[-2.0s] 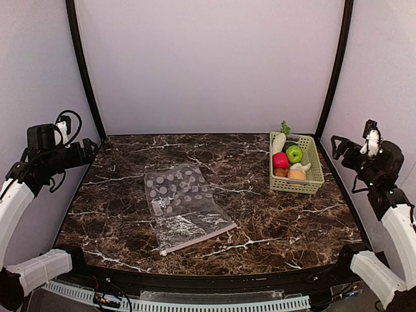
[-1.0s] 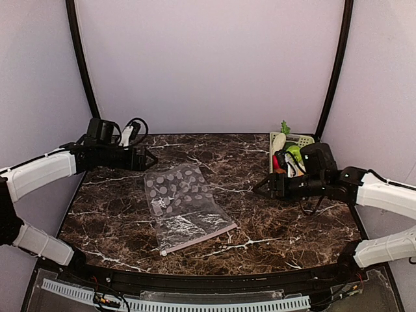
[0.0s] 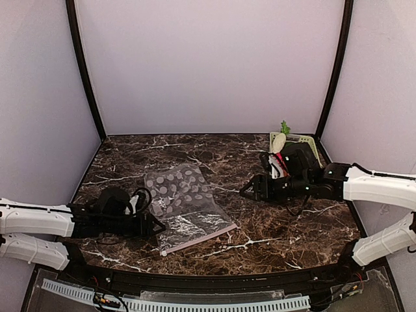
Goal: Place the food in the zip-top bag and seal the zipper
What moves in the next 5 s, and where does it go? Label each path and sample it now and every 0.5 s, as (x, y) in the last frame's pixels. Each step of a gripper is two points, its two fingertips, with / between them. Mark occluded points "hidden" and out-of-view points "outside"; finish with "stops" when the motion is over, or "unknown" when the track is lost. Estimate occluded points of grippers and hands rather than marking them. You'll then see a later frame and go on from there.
clear dotted zip-top bag: (185, 208) (185, 208) (183, 201) (182, 195) (179, 189) (173, 189) (172, 190) (173, 191) (178, 187) (178, 196) (179, 198)
left gripper: (165, 227)/(164, 229) (163, 233)/(161, 244) (167, 213)/(165, 221) (170, 193)/(169, 198) (174, 174)/(173, 177) (174, 170)/(174, 172) (174, 169)/(174, 171) (175, 169)/(174, 172) (168, 140)/(167, 145) (182, 147)/(186, 167) (190, 153)/(191, 166)
right gripper: (240, 191)/(240, 194) (241, 190)/(242, 193) (238, 182)/(235, 191) (236, 173)/(228, 189) (231, 167)/(220, 187) (208, 179)/(200, 192) (196, 181)/(191, 190) (189, 179)/(186, 186) (194, 168)/(194, 170) (198, 168)/(198, 170) (199, 169)/(199, 172)

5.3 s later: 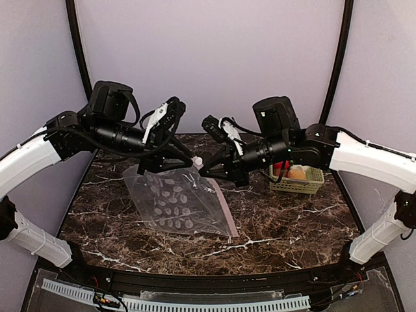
left gripper: (194, 157)/(192, 164) (197, 160)/(196, 163) (197, 160)/(197, 163) (196, 167)/(195, 169) (193, 168)/(192, 171) (192, 167)/(192, 170) (192, 167)/(192, 169) (192, 166)/(192, 168) (192, 164)/(192, 167) (192, 161)/(191, 163) (189, 156)/(188, 158)
right gripper: (200, 170)/(200, 173) (200, 171)/(200, 174) (202, 167)/(200, 175) (209, 156)/(204, 171) (204, 156)/(199, 171) (199, 162)/(194, 176) (197, 163)/(194, 173) stops

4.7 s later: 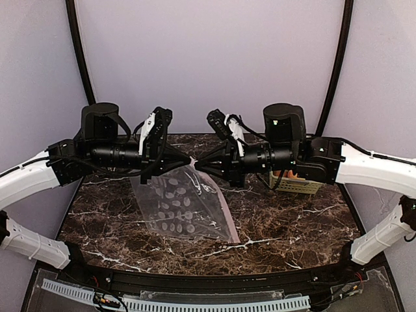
clear dotted zip-top bag: (182, 203) (181, 201) (181, 199) (182, 199) (180, 196) (178, 191) (172, 183) (168, 178) (166, 176) (164, 177) (163, 178)
left gripper: (191, 159)/(190, 162) (188, 154)/(187, 157) (183, 149)/(182, 151) (175, 141)/(175, 144) (169, 136)/(169, 139) (163, 132)/(163, 134) (156, 126)/(156, 129) (151, 122)/(151, 124) (149, 121)/(149, 123) stops
right gripper: (195, 164)/(194, 167) (195, 164)/(194, 167) (195, 164)/(194, 167) (195, 164)/(194, 167) (195, 164)/(195, 168) (195, 166)/(195, 169) (196, 169)/(196, 172) (197, 172)/(197, 174) (199, 174)/(199, 177) (201, 179)/(201, 181) (204, 183)/(204, 186)

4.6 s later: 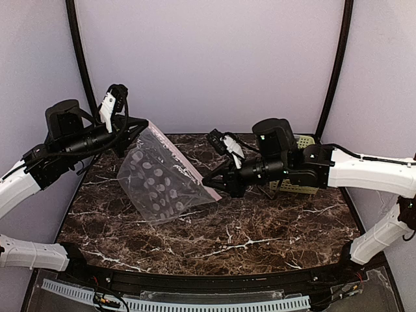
clear dotted zip-top bag: (163, 177) (163, 178) (162, 179) (163, 180) (164, 183) (166, 187) stops
left gripper: (148, 122)/(148, 124) (147, 122)/(147, 124) (146, 122)/(146, 125) (152, 126)/(152, 129) (163, 134)/(163, 136) (166, 139)/(166, 142) stops
right gripper: (202, 180)/(202, 183) (205, 184)/(205, 187) (208, 188)/(208, 191) (213, 190)/(214, 193) (221, 191)/(222, 195) (220, 189)/(219, 193) (217, 189)/(217, 193) (217, 186)/(217, 190) (214, 189)/(214, 193) (210, 189)/(211, 193) (204, 179)/(205, 185)

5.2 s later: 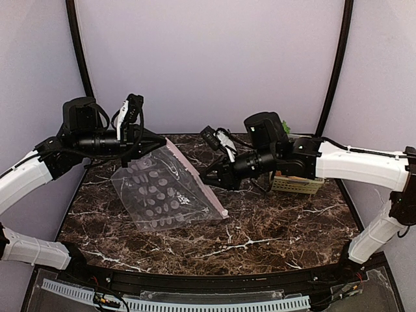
clear dotted zip-top bag: (165, 187) (166, 187) (207, 160) (219, 158) (224, 159) (220, 161) (218, 162) (218, 162) (217, 161) (216, 160) (214, 160)
left gripper: (166, 140)/(166, 142) (167, 137)/(168, 144) (159, 122)/(168, 138) (171, 129)/(179, 141) (182, 139)/(188, 147) (191, 151)/(195, 157) (198, 160)/(199, 164) (198, 164)/(198, 167) (196, 165)/(196, 168) (193, 164)/(193, 167) (191, 160)/(191, 163)
right gripper: (200, 175)/(203, 181) (201, 169)/(203, 174) (236, 141)/(237, 145) (220, 151)/(221, 153) (208, 156)/(208, 159) (201, 157)/(201, 160) (196, 157)/(197, 160) stops

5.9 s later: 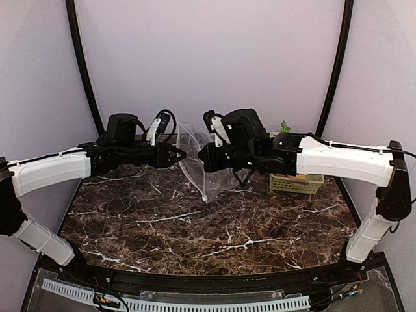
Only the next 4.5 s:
clear dotted zip-top bag: (209, 159) (205, 157) (185, 148) (189, 156) stops
left gripper: (187, 153)/(186, 156) (181, 155)/(180, 157) (167, 132)/(167, 134) (174, 144)/(174, 146) (176, 147)/(175, 150) stops
right gripper: (198, 153)/(199, 156) (204, 149)/(205, 151) (210, 144)/(211, 147) (205, 154)/(206, 157) (222, 150)/(223, 154) (255, 143)/(257, 150) (282, 149)/(284, 158) (285, 154)/(288, 164) (287, 160)/(291, 170) (290, 166)/(295, 175)

